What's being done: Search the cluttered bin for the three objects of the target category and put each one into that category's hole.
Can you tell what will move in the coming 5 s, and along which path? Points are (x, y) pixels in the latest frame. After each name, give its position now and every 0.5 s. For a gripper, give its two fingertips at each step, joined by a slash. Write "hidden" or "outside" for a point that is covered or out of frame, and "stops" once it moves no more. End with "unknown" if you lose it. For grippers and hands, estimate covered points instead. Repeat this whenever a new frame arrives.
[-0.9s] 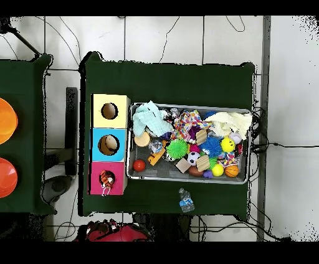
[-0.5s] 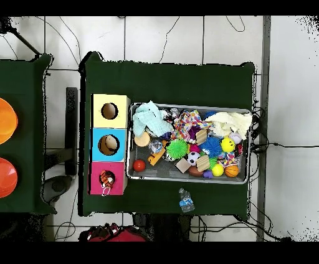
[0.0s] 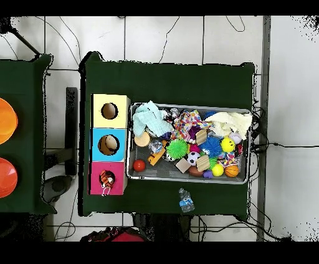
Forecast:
gripper: (105, 231)/(115, 227) (106, 231)/(116, 228) (105, 229)/(115, 226) (103, 227)/(112, 223) (101, 226)/(110, 222) (101, 221)/(110, 217) (100, 217)/(109, 213) (100, 216)/(109, 211) (99, 214)/(108, 209) (99, 212)/(108, 207) (94, 206)/(103, 201)

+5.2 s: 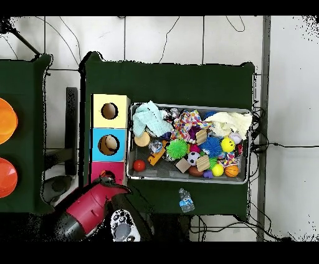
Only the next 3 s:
gripper: (89, 203)/(99, 198) (86, 198)/(97, 194) (87, 195)/(98, 192) (86, 196)/(97, 192) (84, 192)/(95, 188) (82, 181)/(93, 177) (81, 171)/(92, 167)

